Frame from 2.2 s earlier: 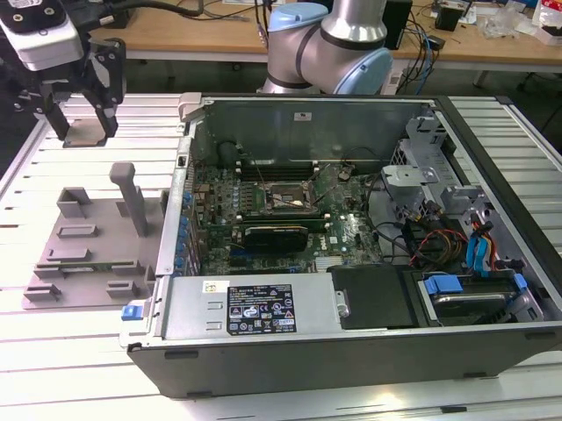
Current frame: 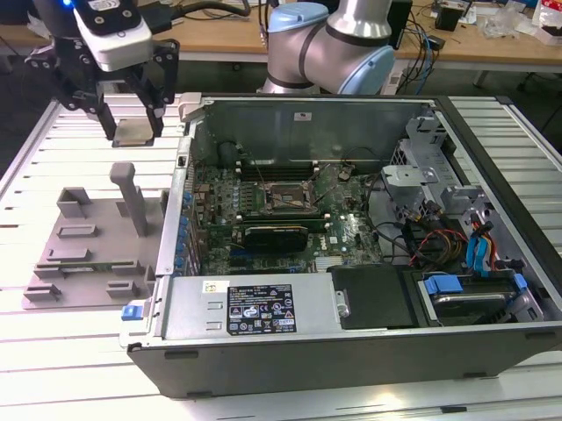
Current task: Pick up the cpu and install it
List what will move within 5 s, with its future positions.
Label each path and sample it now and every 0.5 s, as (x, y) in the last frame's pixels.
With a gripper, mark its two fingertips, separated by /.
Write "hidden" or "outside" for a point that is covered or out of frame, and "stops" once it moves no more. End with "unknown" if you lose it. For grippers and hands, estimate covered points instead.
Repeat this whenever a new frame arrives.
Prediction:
silver CPU chip: (133, 133) (147, 133) (160, 133) (173, 133) (188, 132) (205, 132) (217, 132) (232, 132) (249, 132) (266, 132) (273, 134)
gripper: (160, 139)/(122, 142) (171, 139)/(133, 142) (185, 138)/(147, 141) (198, 138)/(160, 141) (209, 138)/(171, 141) (224, 138)/(186, 141) (241, 137)/(204, 140) (249, 137)/(212, 140) (262, 137)/(225, 140) (279, 137)/(243, 140) (302, 137)/(266, 140)

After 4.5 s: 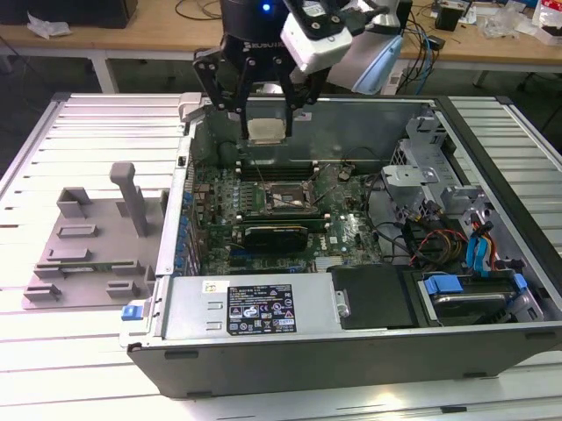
silver CPU chip: (266, 132) (273, 134) (280, 136) (286, 138) (285, 147) (284, 151) (284, 151) (285, 151) (285, 152) (288, 153) (292, 154)
gripper: (279, 137)/(243, 140) (302, 137)/(266, 140) (304, 138)/(268, 141) (303, 144)/(268, 147) (302, 153)/(268, 156) (300, 156)/(268, 159) (300, 155)/(268, 157) (300, 154)/(269, 157) (299, 154)/(270, 156) (302, 156)/(274, 158) (306, 157)/(277, 159)

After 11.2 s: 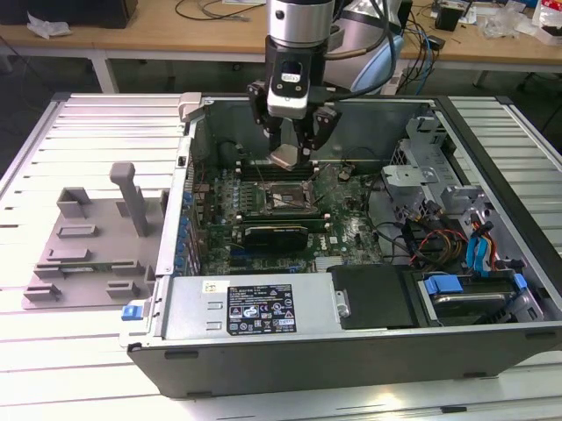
silver CPU chip: (286, 157) (285, 157) (285, 157) (284, 157) (283, 157) (283, 157) (286, 159) (289, 162) (289, 165) (288, 169) (288, 172)
gripper: (300, 166)/(277, 154) (299, 167)/(277, 154) (297, 167)/(277, 153) (295, 168)/(278, 152) (290, 169)/(280, 151) (286, 170)/(281, 151) (292, 171)/(287, 153) (293, 174)/(288, 156) (292, 178)/(287, 160) (292, 182)/(287, 164) (291, 186)/(287, 168)

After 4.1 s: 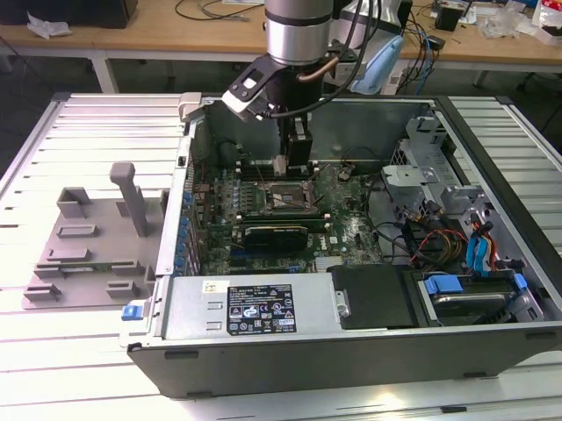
silver CPU chip: (289, 166) (288, 170) (288, 173) (288, 176) (288, 179) (287, 182) (287, 185) (287, 187) (287, 189) stops
gripper: (292, 178)/(287, 160) (292, 183)/(287, 165) (291, 186)/(287, 168) (292, 188)/(287, 169) (292, 192)/(288, 174) (292, 194)/(288, 176) (291, 197)/(287, 179) (291, 199)/(287, 181) (290, 202)/(286, 185) stops

